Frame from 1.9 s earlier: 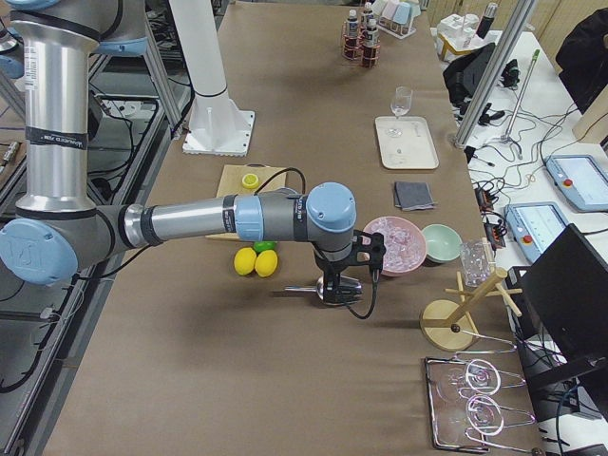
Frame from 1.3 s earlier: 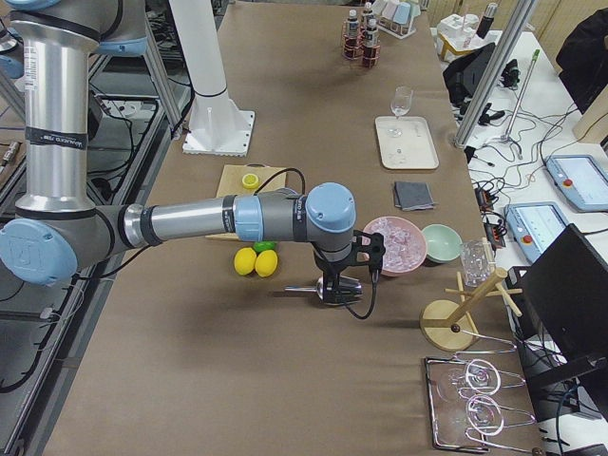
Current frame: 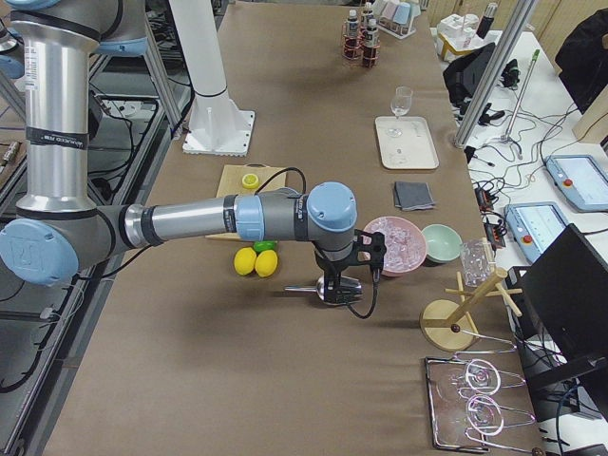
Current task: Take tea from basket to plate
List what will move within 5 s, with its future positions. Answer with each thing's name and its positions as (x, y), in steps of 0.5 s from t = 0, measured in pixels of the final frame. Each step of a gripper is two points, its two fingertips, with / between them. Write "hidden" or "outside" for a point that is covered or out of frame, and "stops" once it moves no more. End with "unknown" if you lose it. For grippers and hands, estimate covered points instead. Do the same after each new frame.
copper wire basket: (360, 42) (360, 42) (360, 42) (360, 42) (360, 42) (360, 42) (360, 42) (360, 41) (360, 41) (365, 45) (365, 57)
tea bottle with white cap: (370, 44) (370, 44) (370, 44) (370, 44) (370, 44) (370, 44) (370, 44) (371, 43) (372, 43) (378, 47) (377, 58)
tea bottle with white cap: (351, 35) (351, 35) (351, 35) (351, 35) (351, 35) (351, 35) (352, 35) (352, 33) (353, 31) (358, 36) (357, 47)
tea bottle with white cap: (367, 27) (367, 27) (367, 27) (367, 27) (367, 27) (367, 27) (367, 27) (368, 26) (371, 25) (379, 29) (380, 39)

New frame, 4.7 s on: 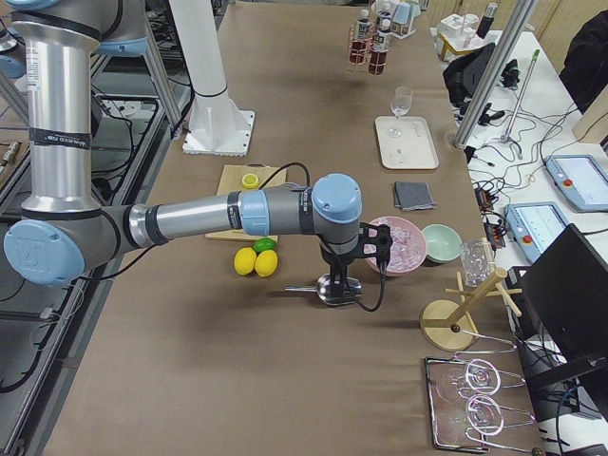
copper wire basket: (368, 48) (363, 65) (357, 81) (346, 96) (334, 110) (325, 123) stops
tea bottle with white cap: (380, 48) (375, 66) (369, 84) (359, 100) (348, 116) (339, 129) stops
tea bottle with white cap: (360, 38) (355, 54) (349, 70) (338, 84) (326, 98) (316, 110) (317, 112) (317, 113) (317, 113) (317, 113) hidden
tea bottle with white cap: (382, 30) (378, 46) (374, 61) (362, 75) (350, 89) (340, 101) stops
right gripper: (336, 297)/(337, 289) (335, 298)/(336, 289) (334, 298)/(335, 290) (333, 299)/(334, 291) (332, 300)/(333, 292) (332, 299)/(333, 291) (340, 286)/(341, 276) (357, 244)/(358, 235) (375, 199)/(376, 189) (384, 177)/(386, 169) (382, 157)/(384, 149)

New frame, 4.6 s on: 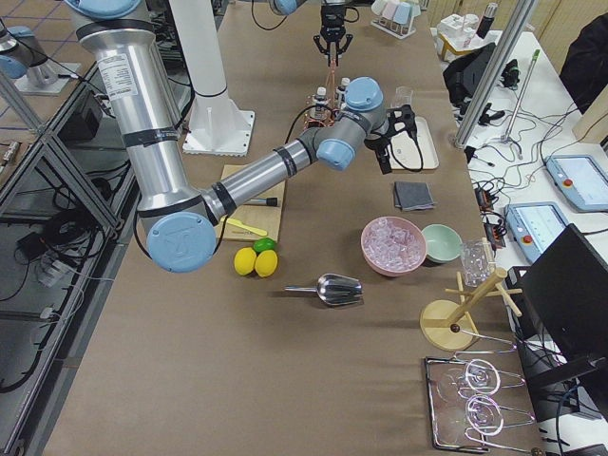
right gripper: (386, 174)/(388, 165) (381, 154)/(384, 146) (376, 134)/(380, 126) (368, 121)/(372, 114) (359, 117)/(364, 110) (354, 120)/(359, 113) (350, 121)/(355, 115) (347, 123)/(352, 116) (344, 122)/(350, 116) stops

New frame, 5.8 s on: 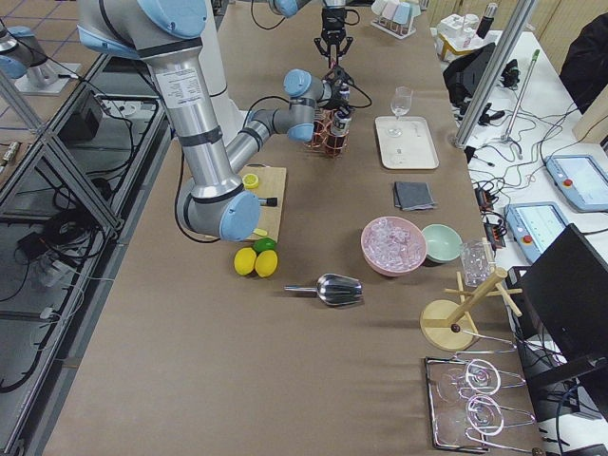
copper wire basket: (325, 126) (323, 126) (322, 126) (323, 126) (324, 126) (325, 127) (326, 127) (336, 114) (349, 97) (357, 81) (363, 65)
tea bottle with white cap: (338, 129) (335, 119) (336, 113) (340, 110) (343, 107) (356, 111) (374, 118) (396, 119) (418, 119) stops
tea bottle with white cap: (317, 116) (315, 115) (315, 115) (316, 115) (316, 116) (317, 116) (318, 116) (330, 103) (345, 86) (350, 71) (354, 56)
tea bottle with white cap: (341, 104) (340, 104) (339, 104) (339, 105) (339, 105) hidden hidden hidden hidden hidden (382, 48)
left gripper: (330, 67)/(337, 67) (330, 67)/(337, 67) (330, 67)/(337, 67) (330, 67)/(338, 67) (330, 67)/(338, 67) (331, 66)/(339, 66) (332, 65)/(340, 65) (343, 52)/(351, 52) (356, 37)/(364, 37) outside outside
right gripper: (344, 115)/(351, 109) (339, 105)/(346, 100) (340, 98)/(348, 93) (344, 93)/(352, 88) (348, 87)/(356, 82) (363, 90)/(370, 85) (382, 97)/(389, 92) (403, 99)/(410, 94) (424, 101)/(431, 96) (424, 102)/(431, 98) (421, 104)/(429, 100)

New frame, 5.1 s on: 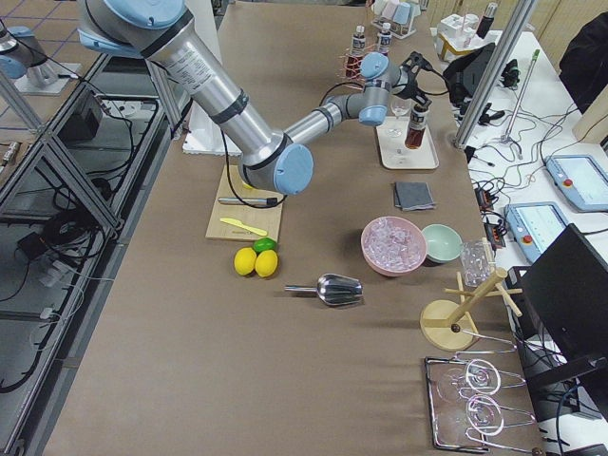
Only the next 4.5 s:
copper wire basket: (365, 61) (360, 51) (355, 42) (355, 39) (354, 35) (361, 33) (369, 32) (375, 31) (375, 34) (376, 37)
tea bottle with white cap: (417, 123) (415, 130) (412, 136) stops
tea bottle with white cap: (355, 52) (354, 42) (353, 32) (351, 30) (349, 28) (355, 27) (362, 26) (367, 26) (368, 29) (369, 31)
tea bottle with white cap: (382, 48) (380, 42) (378, 37) (376, 32) (373, 28) (378, 27) (382, 26) (386, 26) stops
right gripper: (421, 105)/(428, 101) (419, 111)/(426, 106) (417, 116)/(425, 111) (419, 115)/(426, 110) (421, 114)/(427, 108) (411, 134)/(416, 127) (401, 155)/(405, 146) (388, 183)/(390, 174) (366, 233)/(367, 224) (346, 278)/(347, 269)

